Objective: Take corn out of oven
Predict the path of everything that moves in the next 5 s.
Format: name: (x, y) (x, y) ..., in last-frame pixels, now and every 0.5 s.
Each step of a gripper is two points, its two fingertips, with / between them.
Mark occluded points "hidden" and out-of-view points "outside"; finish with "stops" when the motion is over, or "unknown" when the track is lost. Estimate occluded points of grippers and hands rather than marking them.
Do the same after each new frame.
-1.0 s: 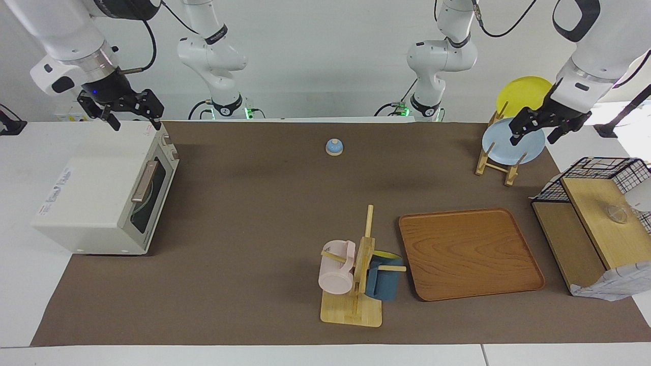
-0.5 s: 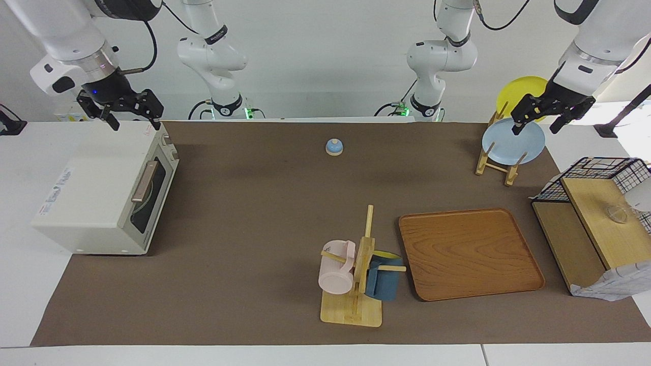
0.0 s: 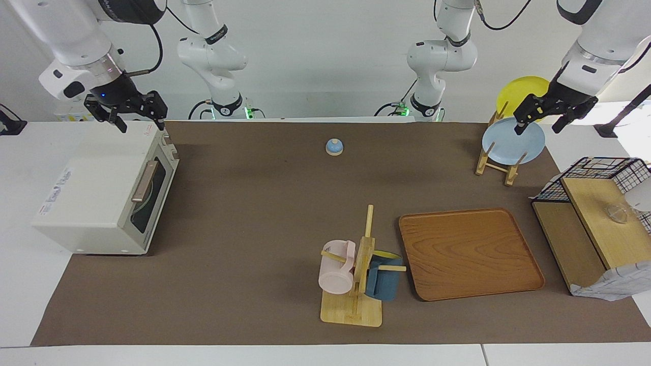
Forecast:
toaster oven door: (153, 194) (153, 194) (153, 194) (153, 194) (154, 194) (173, 200) (184, 208) stops
robot's right gripper: (125, 130)/(160, 128) (132, 152)/(140, 152) (147, 177)/(148, 177) (150, 180)/(150, 180) (155, 182)/(156, 182) (198, 205)/(198, 205) (216, 222)/(217, 222) (199, 205)/(214, 206) (180, 198)/(196, 200) (174, 201)/(190, 202) (178, 202)/(181, 202)

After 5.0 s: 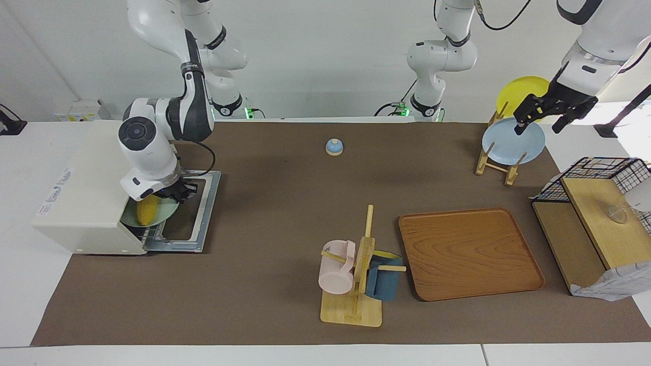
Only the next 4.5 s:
toaster oven door: (185, 209) (185, 209) (185, 209) (185, 209) (185, 209) (185, 209) (185, 209) (184, 209) (173, 203) (157, 196)
pale green plate: (150, 202) (181, 205) (297, 201) (338, 207) stops
yellow corn cob: (150, 200) (181, 202) (295, 198) (335, 205) (339, 206) (338, 206) (371, 215) (439, 233) (463, 243) (465, 245)
robot's left gripper: (521, 132)/(556, 129) (521, 132)/(556, 129) (521, 132)/(556, 129) (523, 140)/(555, 135) (438, 190)/(467, 186) (336, 214)/(362, 209) (337, 221)/(353, 217) (430, 245)/(446, 242) (463, 262)/(478, 259) (473, 250)/(502, 244)
robot's right gripper: (178, 201)/(181, 202) (208, 198)/(208, 198) (326, 198)/(326, 199) (364, 206)/(368, 207) (313, 210)/(328, 212) (226, 220)/(227, 220) (218, 221)/(218, 221) (211, 221)/(212, 221) (192, 205)/(192, 204) (143, 184)/(156, 184)

